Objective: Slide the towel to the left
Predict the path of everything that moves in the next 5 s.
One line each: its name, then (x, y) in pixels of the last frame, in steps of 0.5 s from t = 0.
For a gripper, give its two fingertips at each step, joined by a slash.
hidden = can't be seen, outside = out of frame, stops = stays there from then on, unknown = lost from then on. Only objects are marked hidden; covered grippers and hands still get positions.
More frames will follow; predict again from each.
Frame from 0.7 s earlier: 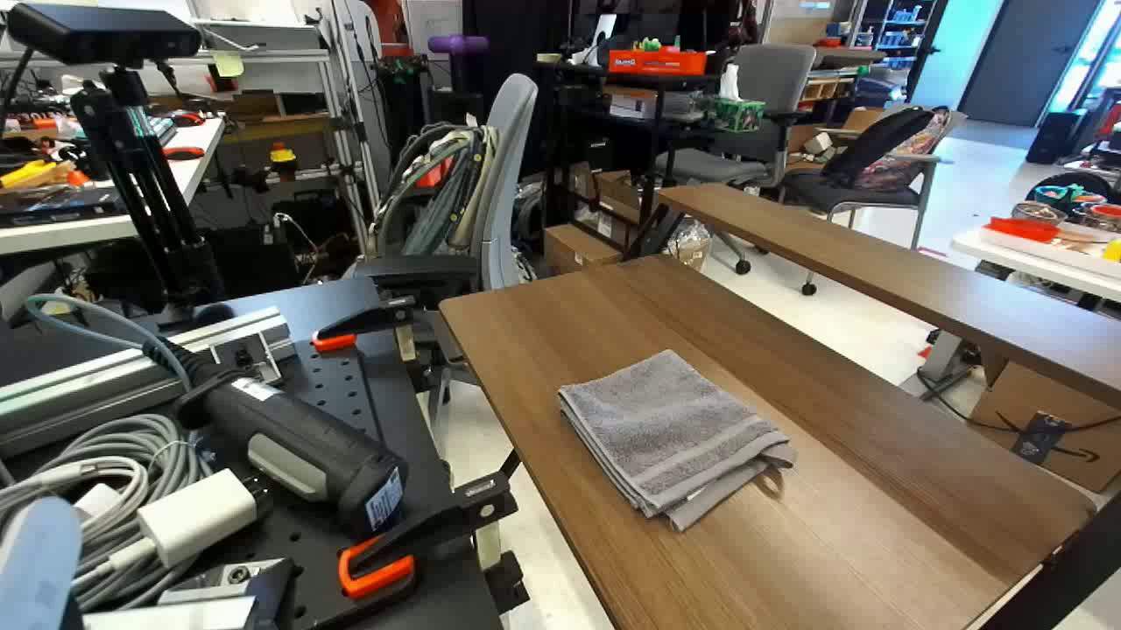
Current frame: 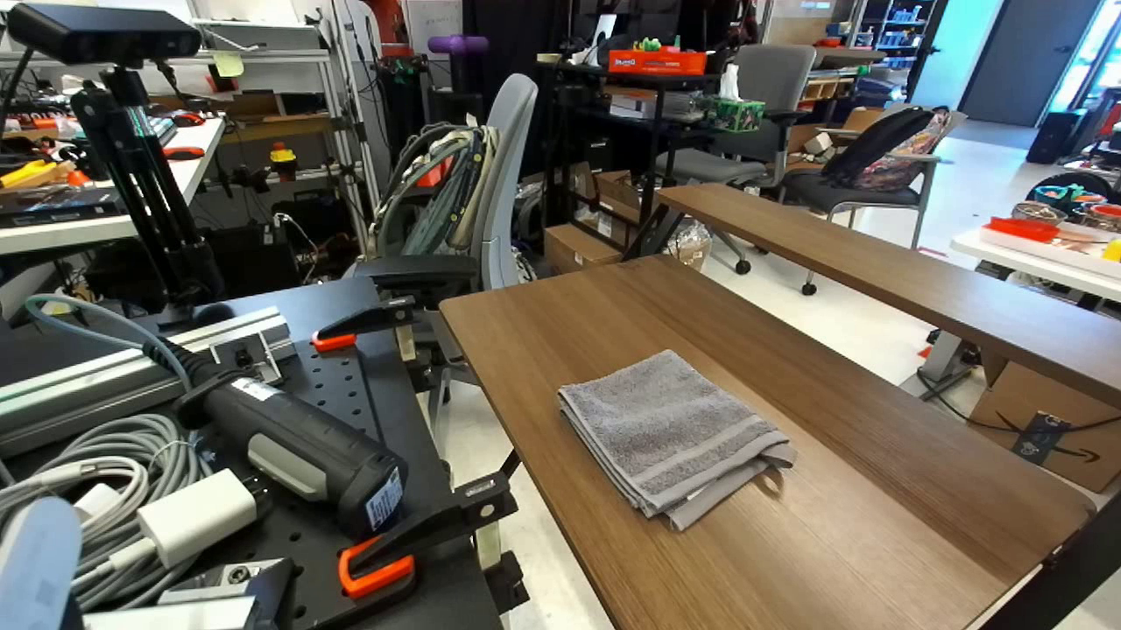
folded grey towel: (673, 432) (673, 432) (673, 432) (673, 432) (673, 432) (673, 432) (673, 432) (673, 432) (673, 432) (664, 424) (634, 389)
gripper: outside outside outside outside/(531, 7) (694, 147)/(621, 134) (737, 308)/(664, 275) (752, 316)/(677, 284) (722, 392)/(654, 352) (708, 453)/(639, 406) (684, 466)/(618, 422) (660, 424)/(597, 392)

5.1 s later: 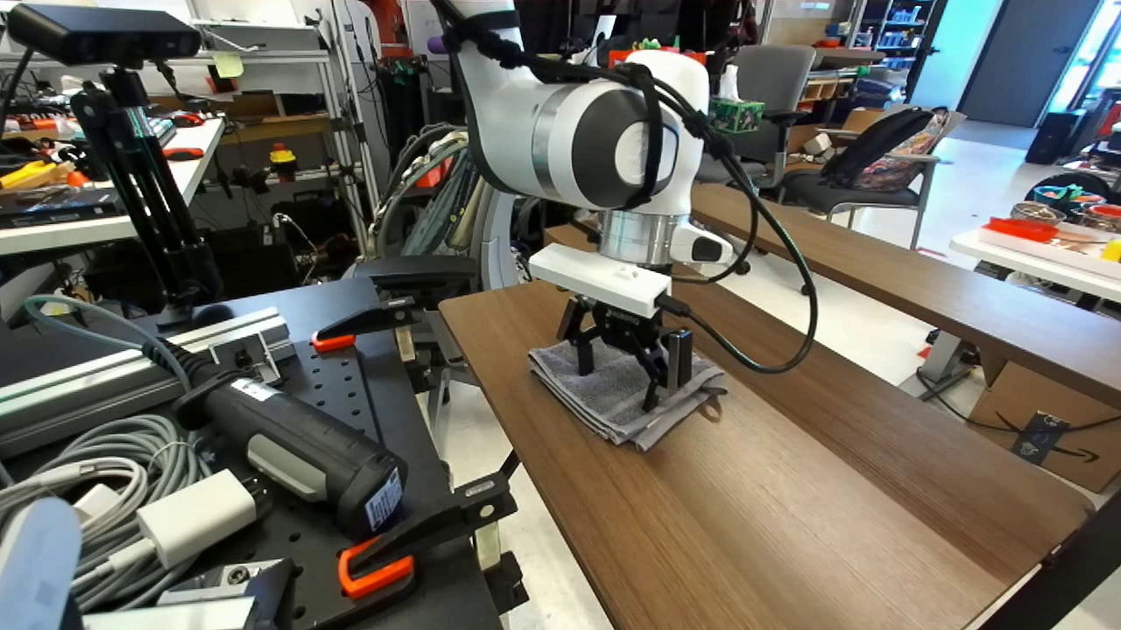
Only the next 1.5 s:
folded grey towel: (625, 378) (601, 344) (593, 332) (590, 329)
gripper: (648, 409)/(587, 380) (622, 369)/(566, 347) (615, 351)/(561, 331) (599, 311)/(545, 290)

